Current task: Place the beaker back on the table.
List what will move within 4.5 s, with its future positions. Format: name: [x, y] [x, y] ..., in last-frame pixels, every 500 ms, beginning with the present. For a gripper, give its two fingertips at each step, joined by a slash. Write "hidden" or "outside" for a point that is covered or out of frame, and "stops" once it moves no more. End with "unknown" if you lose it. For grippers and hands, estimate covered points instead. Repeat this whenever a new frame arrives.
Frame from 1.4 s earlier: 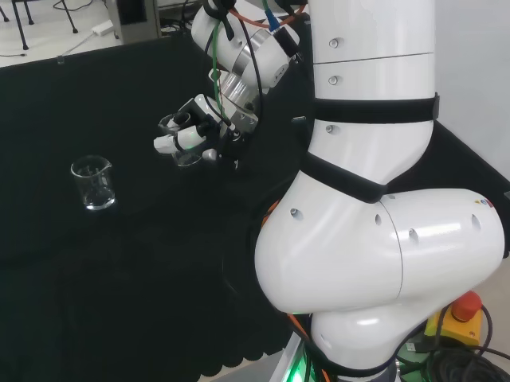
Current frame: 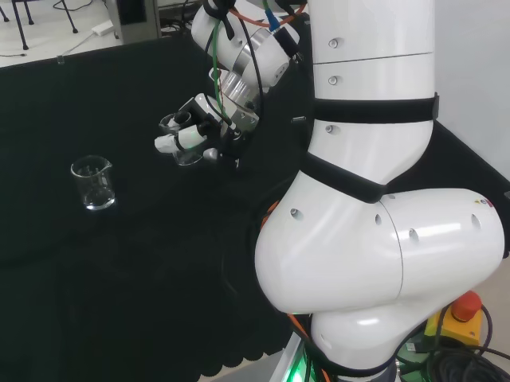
clear glass beaker: [182, 140] [179, 140] [179, 142] [183, 143] [183, 147] [186, 147] stops
robot gripper: [159, 145]/[171, 124] [157, 145]/[170, 124] [157, 147]/[170, 127] [160, 149]/[174, 128] [160, 153]/[172, 131] [167, 152]/[171, 129] [171, 146]/[174, 118] [170, 137]/[173, 104] [168, 127]/[171, 91] [173, 122]/[177, 84]

